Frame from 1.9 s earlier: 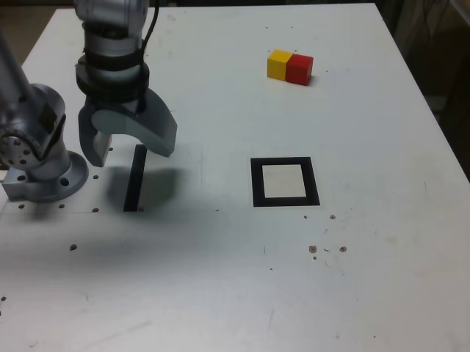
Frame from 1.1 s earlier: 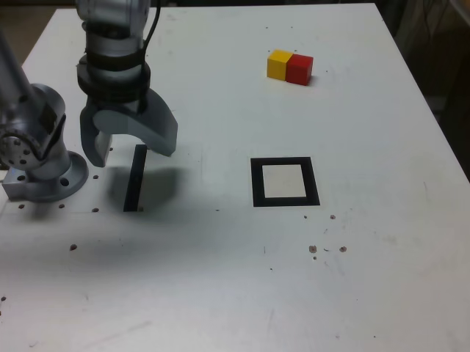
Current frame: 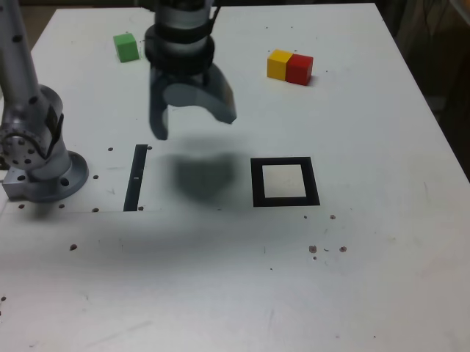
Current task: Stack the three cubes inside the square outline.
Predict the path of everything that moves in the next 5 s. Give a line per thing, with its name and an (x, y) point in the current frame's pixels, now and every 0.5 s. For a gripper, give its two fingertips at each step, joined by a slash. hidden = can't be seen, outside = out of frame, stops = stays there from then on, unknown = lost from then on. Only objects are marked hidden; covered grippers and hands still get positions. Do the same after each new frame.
gripper: (229, 131)/(167, 127) (254, 112)/(196, 111) (283, 98)/(229, 96) (301, 87)/(250, 87) (324, 77)/(276, 78) (337, 73)/(292, 76) (338, 68)/(295, 74) (326, 60)/(293, 73) (326, 65)/(297, 79) (327, 63)/(300, 78) (321, 69)/(298, 82)

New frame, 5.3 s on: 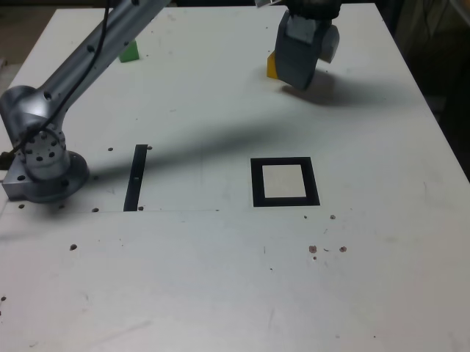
red cube: hidden (298, 71) (297, 70) (296, 68) (295, 67) (290, 74) (277, 90) (271, 112) (271, 141) (276, 156) (283, 167)
gripper: (315, 73)/(299, 83) (314, 76)/(304, 82) (315, 77)/(306, 82) (313, 79)/(303, 84) (317, 72)/(303, 76) (306, 83)/(289, 84) (285, 103)/(265, 103) (283, 127)/(261, 127) (282, 160)/(260, 159) (294, 173)/(271, 173) (298, 184)/(274, 183)

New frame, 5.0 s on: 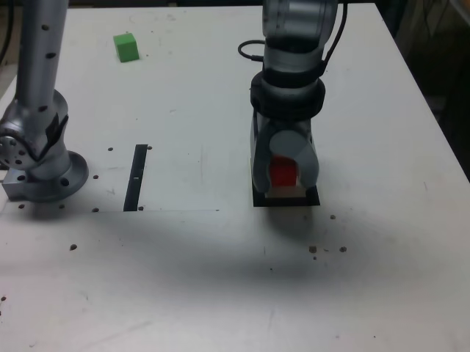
gripper: (298, 184)/(274, 183) (311, 191)/(274, 190) (333, 192)/(267, 189) (316, 160)/(253, 160) (311, 123)/(252, 127) (312, 90)/(260, 98) (314, 70)/(269, 81) (308, 60)/(272, 73) (309, 56)/(277, 70) (306, 55)/(278, 69) (293, 70)/(278, 77)

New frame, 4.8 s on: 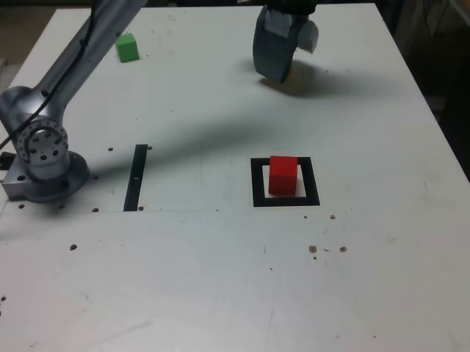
yellow cube: (279, 65) (279, 65) (278, 67) (277, 66) (283, 59) (282, 67) (281, 76) (278, 100) (275, 131) (282, 141) (284, 150)
gripper: (299, 65)/(276, 75) (288, 69)/(279, 74) (288, 70)/(279, 75) (288, 68)/(277, 73) (296, 64)/(283, 68) (296, 70)/(280, 73) (292, 85)/(273, 85) (292, 109)/(270, 109) (287, 146)/(264, 144) (296, 154)/(273, 152) (297, 164)/(274, 162)

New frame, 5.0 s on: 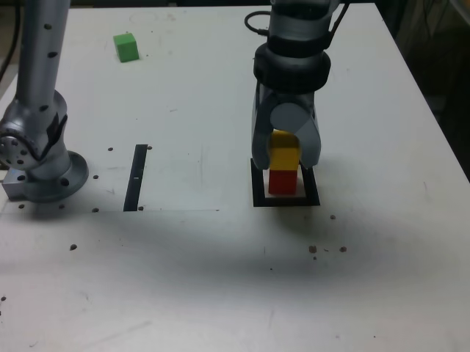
gripper: (297, 164)/(274, 162) (332, 173)/(265, 166) (333, 151)/(264, 149) (299, 97)/(237, 102) (258, 69)/(204, 78) (225, 47)/(178, 58) (195, 35)/(153, 45) (168, 30)/(127, 38) (151, 31)/(108, 35) (139, 31)/(92, 28) (138, 40)/(91, 34)

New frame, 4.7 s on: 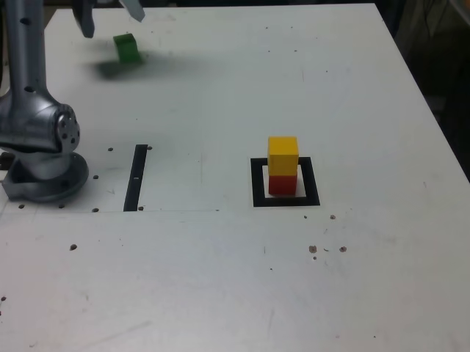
green cube: (126, 48) (126, 48) (126, 48) (124, 48) (120, 50) (137, 44) (165, 45) (191, 55) (218, 68) (247, 92) (265, 116)
gripper: (137, 34)/(88, 29) (141, 45)/(95, 40) (140, 52)/(103, 48) (121, 50)/(106, 49) (123, 52)/(108, 50) (141, 45)/(125, 44) (174, 47)/(156, 46) (196, 57)/(177, 54) (229, 76)/(209, 72) (259, 99)/(238, 94) (275, 123)/(255, 117)

